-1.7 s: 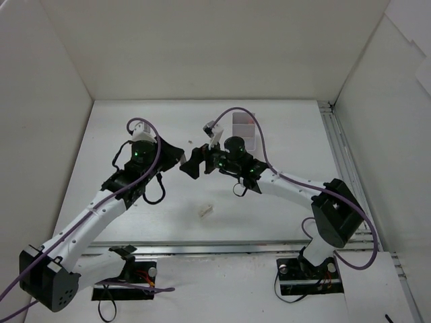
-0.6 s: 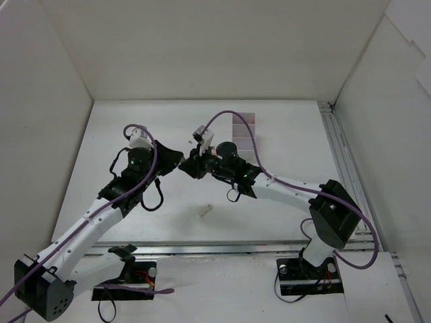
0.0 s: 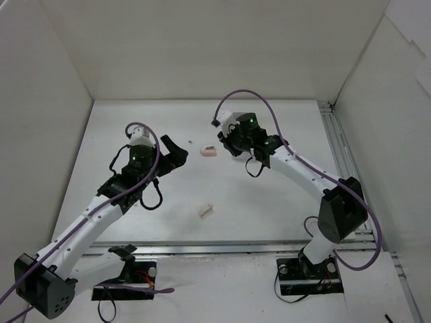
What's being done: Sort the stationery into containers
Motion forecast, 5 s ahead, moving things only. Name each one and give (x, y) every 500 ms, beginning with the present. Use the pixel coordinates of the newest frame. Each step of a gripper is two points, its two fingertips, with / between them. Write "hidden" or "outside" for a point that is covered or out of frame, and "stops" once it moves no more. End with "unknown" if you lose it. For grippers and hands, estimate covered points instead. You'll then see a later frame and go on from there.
robot's left gripper: (167, 161)/(186, 152) (153, 162)/(173, 152) (153, 164)/(174, 154) (153, 164)/(173, 154) (152, 164)/(172, 154) (152, 164)/(172, 154) (142, 167)/(162, 156) (138, 179)/(158, 168) (135, 183)/(155, 172) stops
robot's right gripper: (225, 145)/(226, 144) (252, 144)/(253, 143) (254, 137)/(254, 136) (251, 138)/(252, 136) (248, 133)/(249, 130) (245, 138)/(250, 128) (223, 165)/(235, 145) (206, 211)/(212, 189) (203, 215)/(208, 195) (203, 206)/(203, 205) (236, 152)/(237, 150)

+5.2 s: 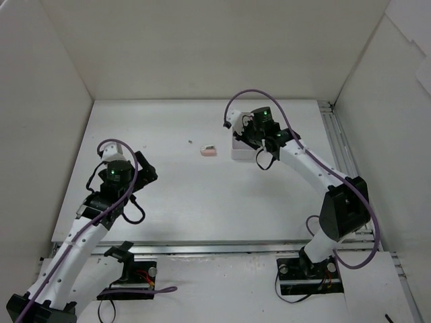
pink mini stapler: (209, 151) (209, 151) (209, 151) (209, 151) (209, 151) (209, 151) hidden (209, 151) (211, 151) (214, 146) (220, 138)
robot's left gripper: (131, 180)/(153, 168) (131, 180)/(153, 168) (132, 175)/(154, 164) (135, 173)/(157, 163) (158, 155)/(180, 155) (193, 137)/(206, 148) (203, 147)/(214, 159) (204, 149)/(210, 156) (211, 149)/(215, 154) (210, 151)/(213, 154) (213, 141)/(215, 144)
robot's right gripper: (246, 139)/(247, 137) (245, 144)/(245, 143) (242, 145)/(242, 143) (241, 147)/(242, 141) (242, 150)/(248, 130) (259, 136)/(273, 115) (263, 142)/(278, 124) (263, 143)/(279, 124) (262, 149)/(277, 131) (263, 149)/(278, 129) (263, 146)/(281, 130)

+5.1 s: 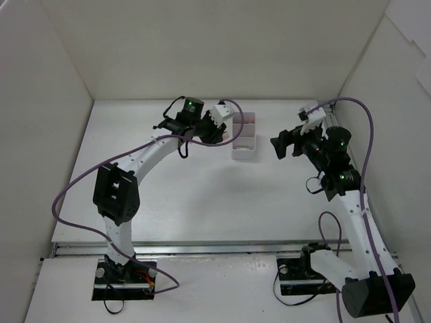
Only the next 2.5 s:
pink mini stapler: (222, 136) (242, 139) (247, 145) hidden hidden (242, 145)
robot's left gripper: (220, 136)/(223, 140) (240, 136)/(242, 140) (245, 140)/(246, 144) (244, 136)/(250, 148) (245, 129)/(253, 147) (201, 126)/(223, 140)
robot's right gripper: (272, 139)/(294, 128) (306, 121)/(334, 126) (309, 121)/(337, 127) (310, 122)/(337, 127) (308, 122)/(336, 127) (302, 124)/(328, 129)

